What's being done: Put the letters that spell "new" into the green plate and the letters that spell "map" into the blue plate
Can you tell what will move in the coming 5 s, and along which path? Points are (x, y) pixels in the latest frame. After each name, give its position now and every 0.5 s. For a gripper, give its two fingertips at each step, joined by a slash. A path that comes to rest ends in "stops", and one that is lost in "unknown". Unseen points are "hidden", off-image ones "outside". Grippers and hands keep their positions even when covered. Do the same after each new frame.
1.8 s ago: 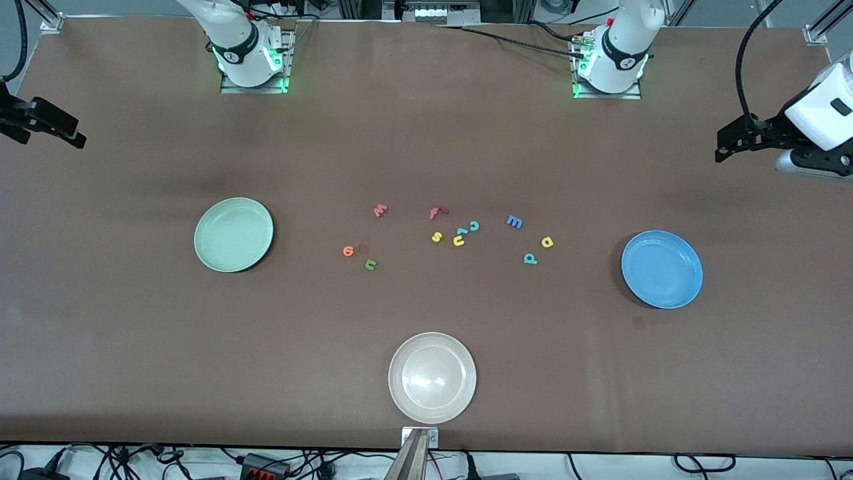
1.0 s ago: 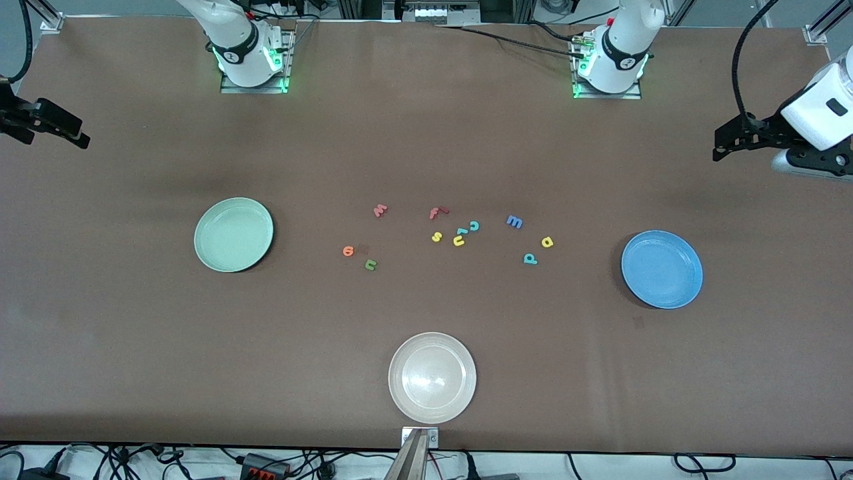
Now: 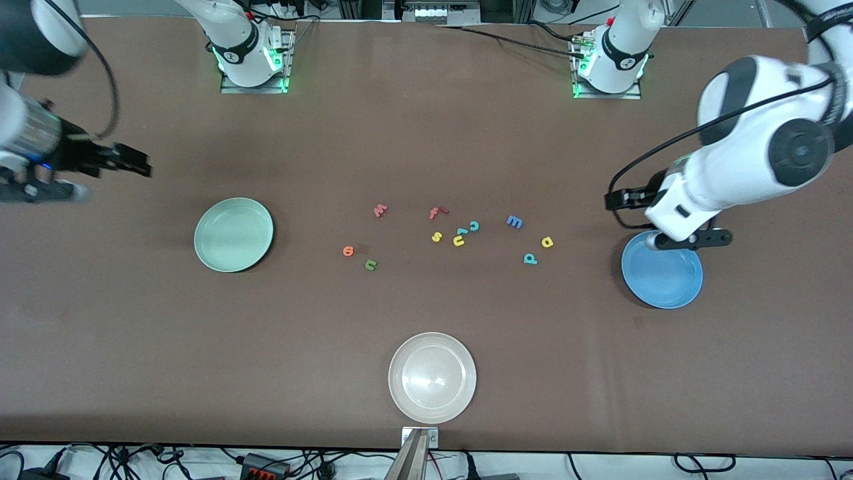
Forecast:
orange letter e: (348, 251) (348, 251) (348, 251) (348, 251) hidden hidden hidden hidden (253, 259) (245, 242) (239, 229)
robot's left gripper: (611, 205)/(654, 202) (544, 229)/(576, 208) (517, 231)/(542, 208) (511, 234)/(524, 219) (506, 229)/(516, 218) (506, 225)/(512, 218) (539, 228)/(547, 222) (606, 247)/(617, 245) (648, 257)/(658, 258) (628, 263)/(659, 268) (567, 250)/(600, 271)
robot's right gripper: (100, 172)/(146, 172) (218, 217)/(259, 208) (290, 226)/(325, 212) (320, 246)/(348, 233) (333, 252)/(356, 242) (337, 253)/(356, 245) (339, 254)/(355, 248) (339, 257)/(349, 253) (262, 260)/(273, 258) (234, 226)/(245, 226) (225, 226)/(243, 227)

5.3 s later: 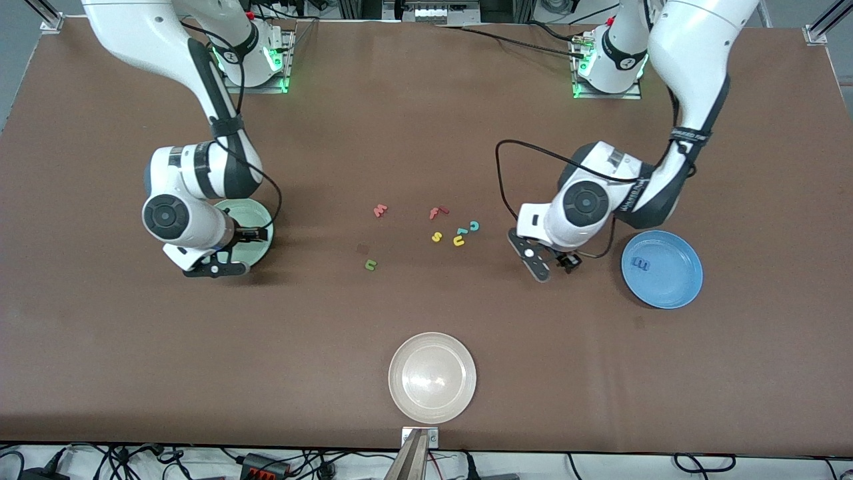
teal letter p: hidden (529, 259) (529, 259) (529, 259) hidden hidden hidden hidden hidden (653, 253) (653, 253)
robot's left gripper: (538, 232)/(560, 262) (529, 238)/(536, 272) (531, 248)/(534, 272) (530, 254)/(532, 269) (544, 264)/(546, 274) (627, 276)/(634, 285) (655, 256)/(666, 260) (650, 246)/(672, 252) (608, 243)/(646, 246) (565, 239)/(600, 235) (536, 239)/(568, 231)
robot's right gripper: (225, 240)/(259, 239) (298, 266)/(333, 253) (337, 272)/(360, 256) (351, 274)/(371, 258) (357, 274)/(376, 259) (367, 272)/(375, 265) (323, 272)/(333, 267) (251, 247)/(261, 243) (246, 221)/(256, 218) (246, 223)/(262, 220) (229, 227)/(267, 224)

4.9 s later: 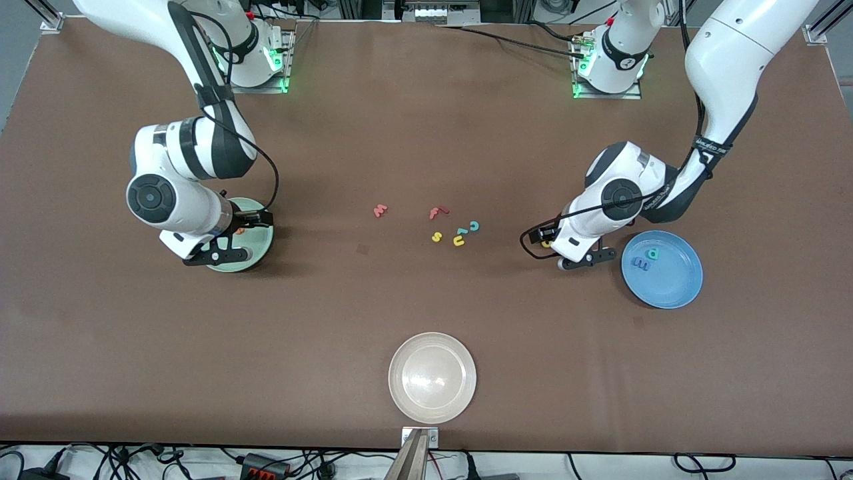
red letter w: (380, 211) (380, 211) (380, 211) (380, 211) (380, 211) (380, 211) (381, 212) (370, 217) (310, 223) (239, 228) (231, 231)
yellow letter a: (546, 241) hidden hidden hidden hidden hidden hidden (665, 281) stops
robot's left gripper: (537, 239)/(569, 231) (536, 245)/(567, 236) (540, 248)/(559, 242) (545, 246)/(555, 244) (591, 250)/(603, 250) (663, 269)/(675, 272) (662, 276)/(682, 285) (672, 273)/(713, 285) (675, 247)/(721, 257) (698, 201)/(750, 204) (708, 178)/(760, 180)
robot's right gripper: (227, 227)/(265, 224) (294, 216)/(331, 218) (344, 199)/(376, 212) (353, 196)/(380, 215) (364, 201)/(388, 220) (374, 201)/(393, 215) (376, 205)/(389, 215) (374, 212)/(381, 218) (299, 222)/(308, 226) (228, 221)/(237, 224) (209, 228)/(219, 229)

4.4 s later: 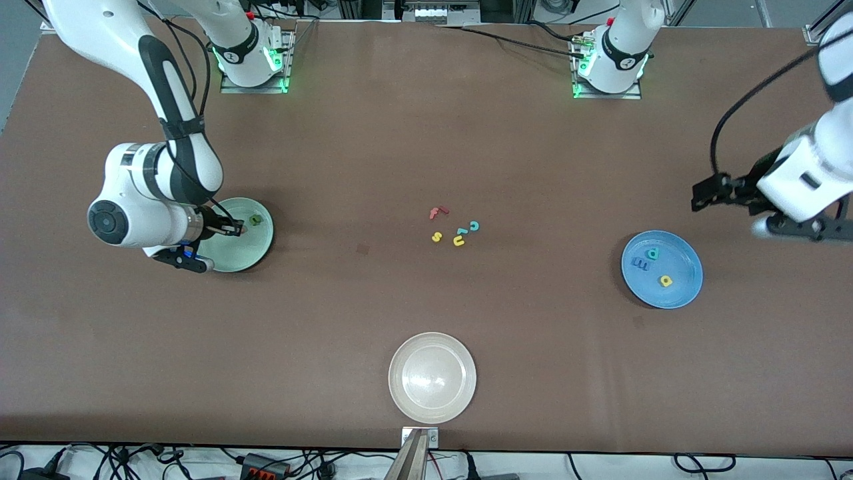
red letter w: (240, 228) (232, 231) (224, 234) (217, 236) stops
robot's left gripper: (694, 208)/(746, 212) (708, 180)/(760, 182) (709, 169)/(762, 172) (701, 164)/(754, 168) stops
robot's right gripper: (231, 222)/(240, 225) (209, 227)/(219, 228) (205, 231)/(223, 233) (167, 233)/(204, 236) (84, 227)/(131, 231) (10, 198)/(59, 203) (12, 196)/(63, 200) (26, 185)/(79, 188) (40, 160)/(92, 163) stops

